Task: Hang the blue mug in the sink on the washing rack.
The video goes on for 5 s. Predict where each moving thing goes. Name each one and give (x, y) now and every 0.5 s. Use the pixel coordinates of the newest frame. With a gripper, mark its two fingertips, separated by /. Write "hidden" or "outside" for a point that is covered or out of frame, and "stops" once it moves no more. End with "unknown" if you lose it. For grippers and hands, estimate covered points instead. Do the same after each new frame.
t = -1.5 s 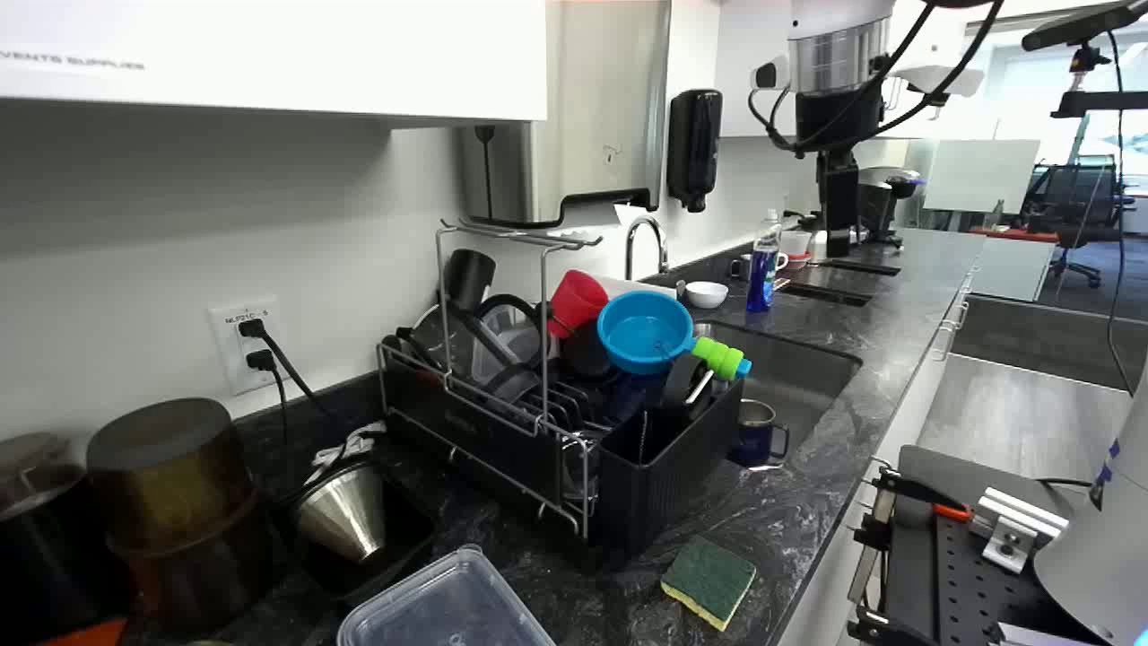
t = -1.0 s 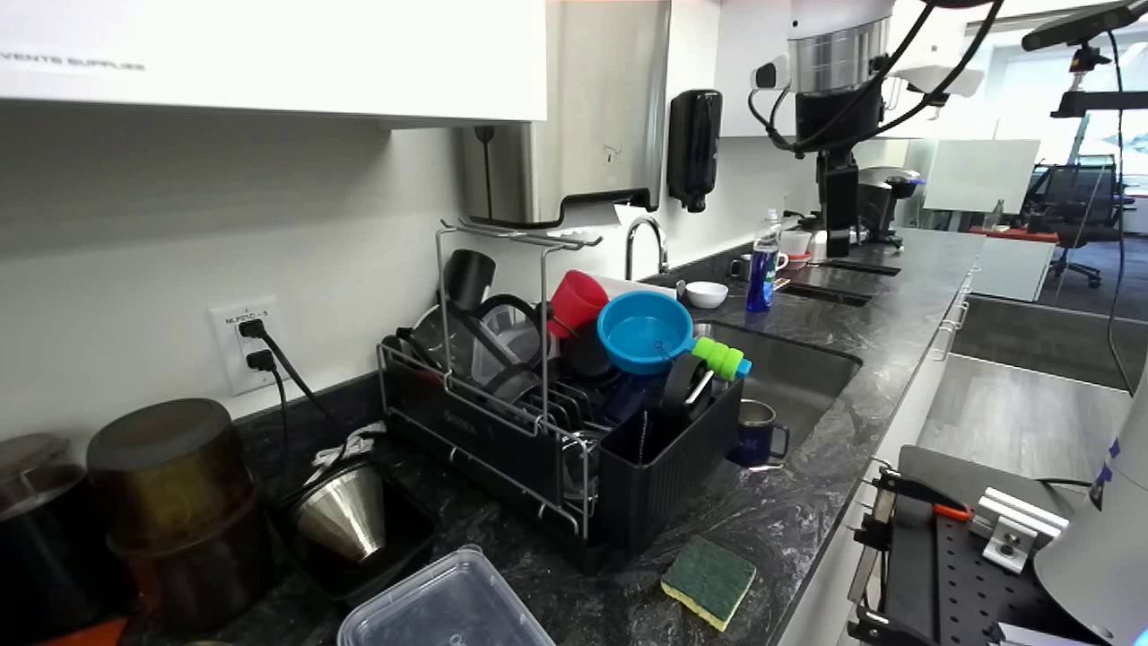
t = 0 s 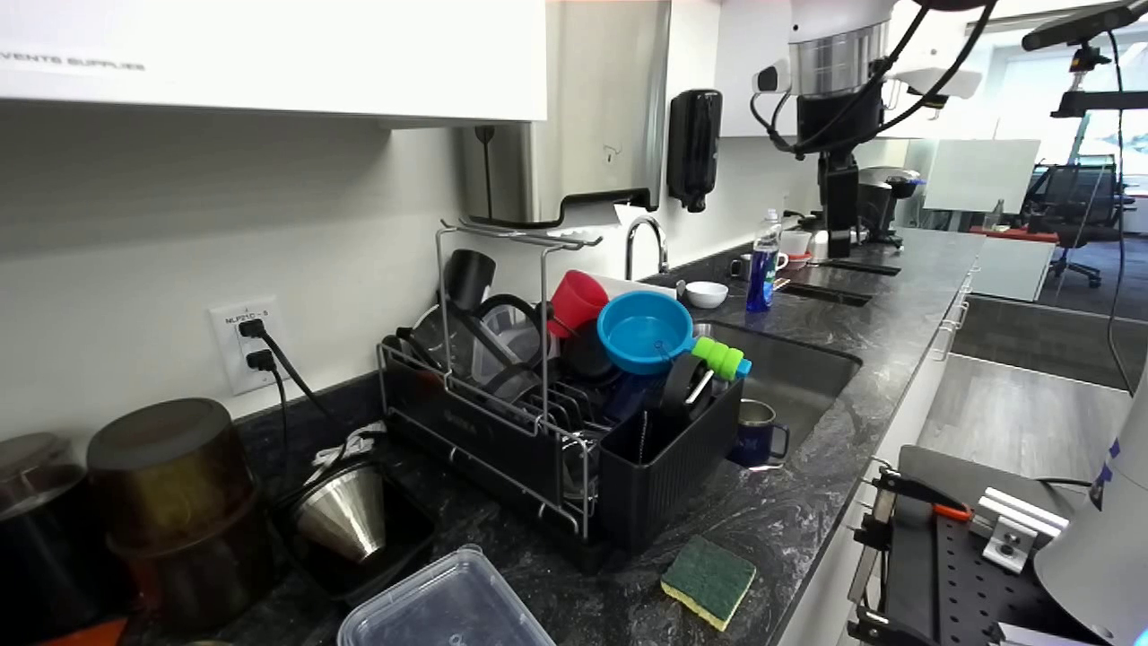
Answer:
gripper: (829, 223)/(837, 254) (835, 243)/(841, 274) (811, 255)/(807, 280) (800, 263)/(790, 285) (790, 263)/(777, 285) (790, 263)/(777, 285) (790, 263)/(777, 285) (789, 282)/(777, 305) (789, 322)/(775, 345) (793, 340)/(778, 360) (783, 359)/(768, 379)

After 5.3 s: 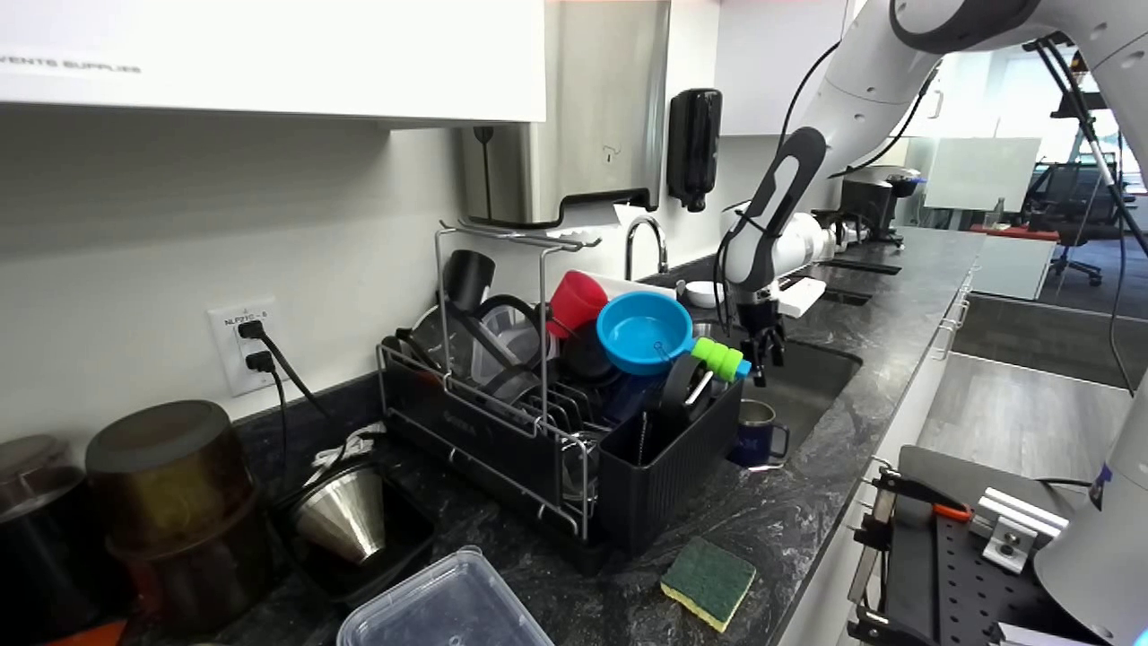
gripper: (776, 366)/(761, 386) (780, 376)/(765, 395) (785, 380)/(772, 398) (785, 381)/(772, 399) (788, 400)/(777, 419) (777, 395)/(768, 413) (772, 391)/(762, 407) (775, 393)/(768, 409) (774, 403)/(771, 419) (760, 402)/(759, 419) (748, 398)/(748, 416)

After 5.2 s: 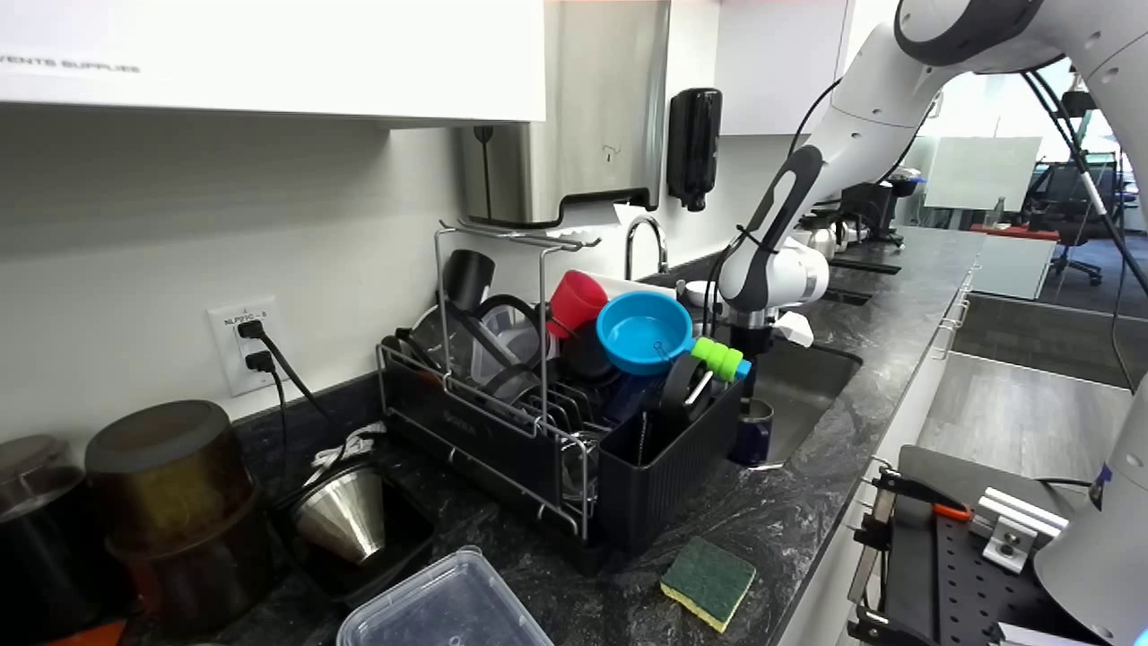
dark blue mug: (750, 432) (750, 432) (749, 430) (749, 427) (750, 421) (759, 404) (768, 388) (774, 372) (778, 357) (788, 328) (798, 300)
gripper: (744, 395)/(744, 413) (743, 396)/(742, 415) (748, 409)/(746, 424) (747, 417)/(747, 422) (749, 416)/(749, 418) (756, 404)/(756, 405) (774, 388)/(773, 389) (780, 376)/(779, 376) (788, 365)/(787, 365) (796, 344)/(795, 343) (807, 320)/(806, 320)

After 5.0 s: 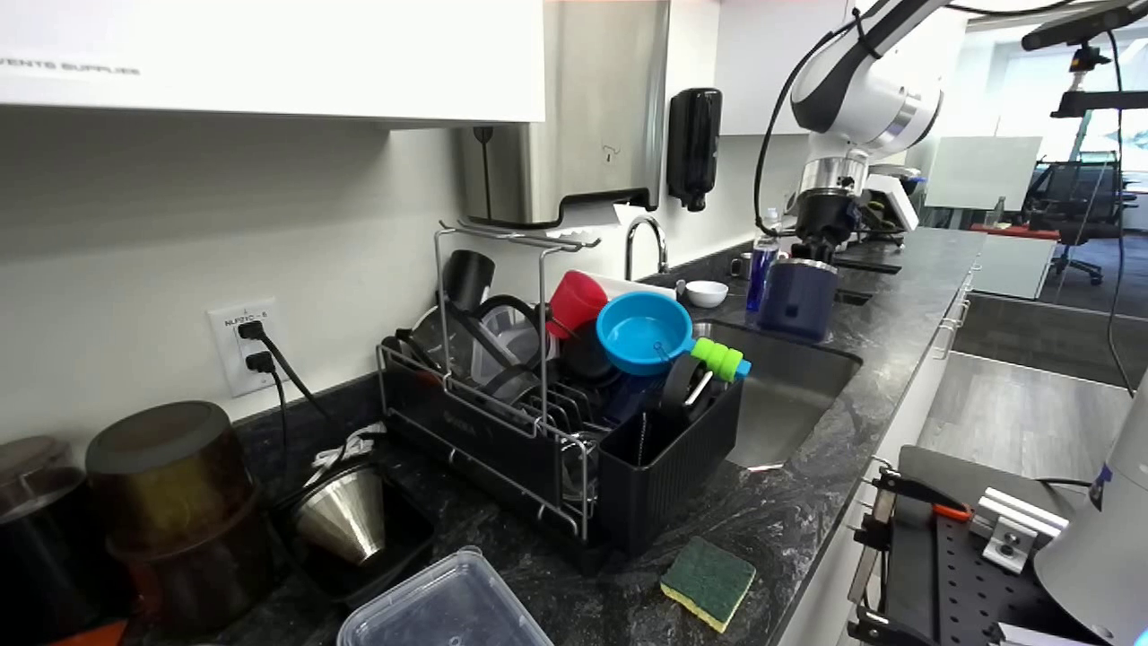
dark blue mug: (798, 300) (793, 291) (787, 285) (790, 289) (793, 300) (793, 300) (793, 289) (788, 268) (769, 269) (751, 280) (710, 297)
gripper: (807, 320)/(806, 320) (807, 312)/(806, 310) (800, 315)/(799, 313) (804, 321)/(802, 319) (808, 334)/(806, 332) (808, 334)/(806, 332) (807, 329)/(806, 327) (801, 307)/(800, 303) (783, 312)/(782, 308) (771, 340)/(769, 336) (723, 349)/(721, 345)

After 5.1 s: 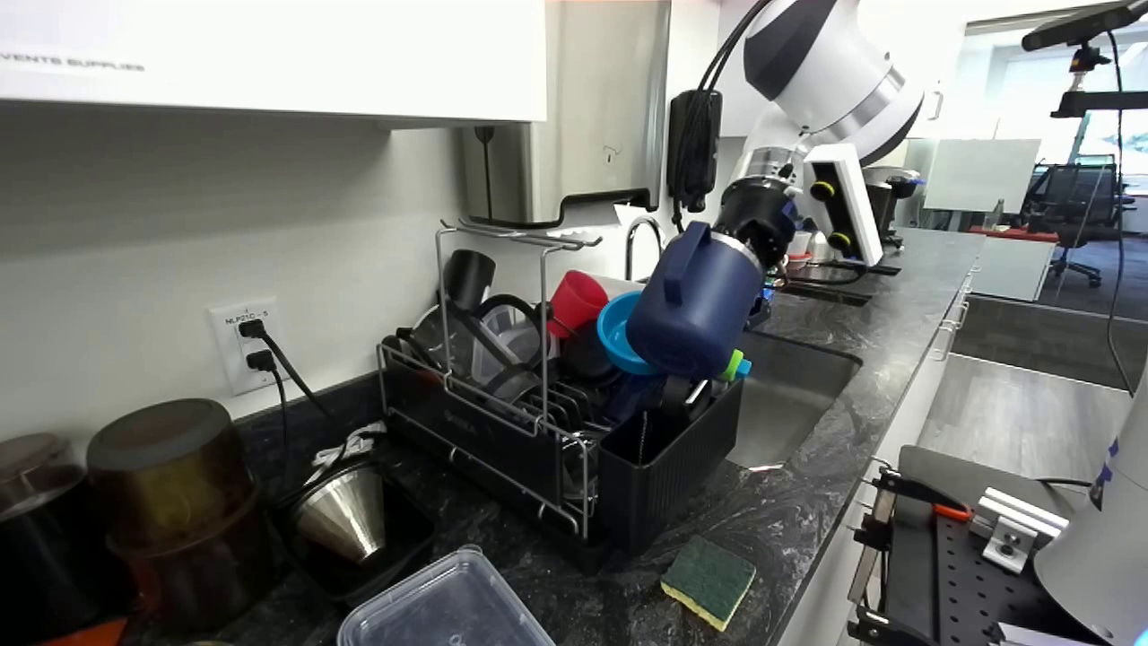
dark blue mug: (696, 301) (650, 309) (612, 318) (601, 280) (612, 266) (628, 280) (626, 284) (619, 280) (609, 286) stops
gripper: (711, 353)/(709, 349) (668, 357)/(666, 354) (633, 361)/(631, 358) (619, 320)/(616, 317) (628, 311)/(626, 307) (646, 327)/(643, 324) (645, 331)/(642, 328) (638, 322)/(636, 319) (631, 335)/(628, 332) stops

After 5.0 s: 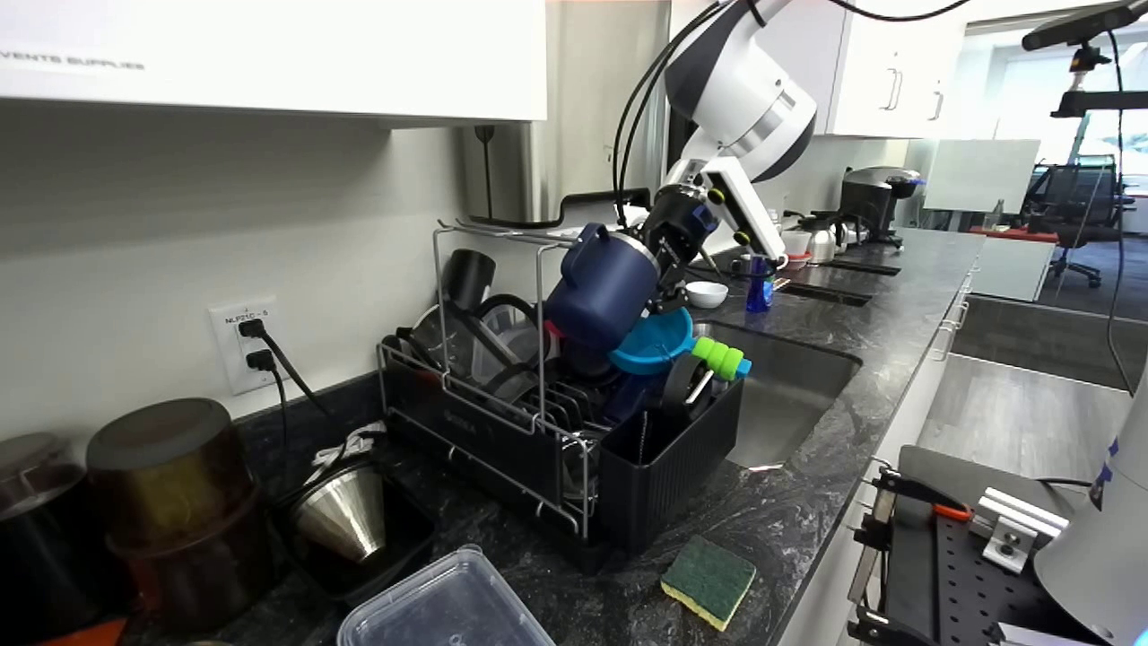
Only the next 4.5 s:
gripper: (623, 332)/(620, 329) (623, 338)/(621, 335) (630, 344)/(610, 323) (640, 333)/(601, 290) (655, 298)/(615, 253) (690, 272)/(653, 230) (763, 245)/(735, 206) (841, 256)/(840, 222) (888, 285)/(906, 255) (887, 287)/(903, 257)

